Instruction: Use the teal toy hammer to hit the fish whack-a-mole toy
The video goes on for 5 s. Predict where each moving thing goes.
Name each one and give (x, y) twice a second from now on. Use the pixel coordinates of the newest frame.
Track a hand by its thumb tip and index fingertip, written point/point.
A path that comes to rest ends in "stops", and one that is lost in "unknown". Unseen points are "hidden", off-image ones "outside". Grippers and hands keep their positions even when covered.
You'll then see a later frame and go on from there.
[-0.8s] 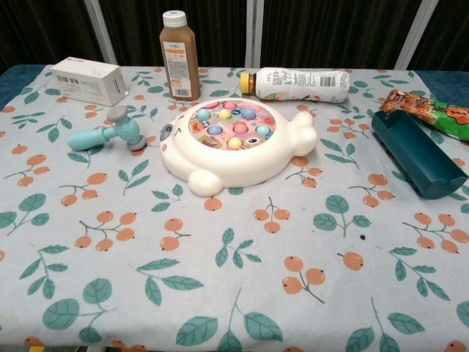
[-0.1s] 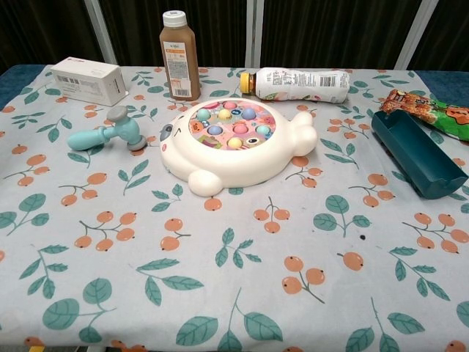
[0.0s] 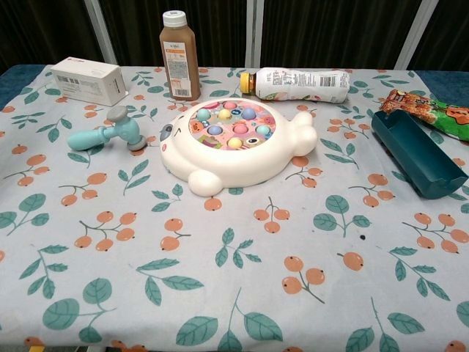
teal toy hammer: (111, 133) (111, 133) (111, 133) (111, 133) (111, 133) (111, 133) (111, 133) (111, 121) (143, 94) (184, 92) (188, 101)
black five-fingered robot hand: outside (45, 117)/(64, 84) (79, 139)/(95, 111) (106, 146)/(114, 122) (108, 142)/(113, 125) (112, 140)/(113, 127) (113, 139)/(112, 127) (115, 127)/(115, 116) (147, 101)/(148, 88) (188, 100)/(190, 87) (193, 108)/(196, 96)

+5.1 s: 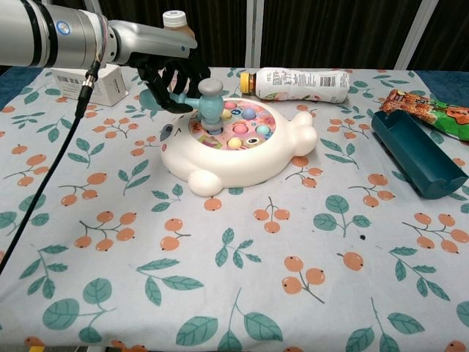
teal toy hammer: (187, 102) (191, 95) (207, 96) (218, 100) (207, 98) (161, 98) (119, 121) (117, 126) (114, 130) (111, 133) (111, 133)
black five-fingered robot hand: (192, 109)/(196, 97) (197, 103)/(199, 90) (213, 103)/(215, 91) (224, 107)/(226, 95) (213, 104)/(214, 92) (167, 103)/(167, 91) (123, 127)/(123, 116) (117, 134)/(120, 134) (115, 138)/(128, 130) (114, 148)/(138, 125) (103, 125)/(130, 86)

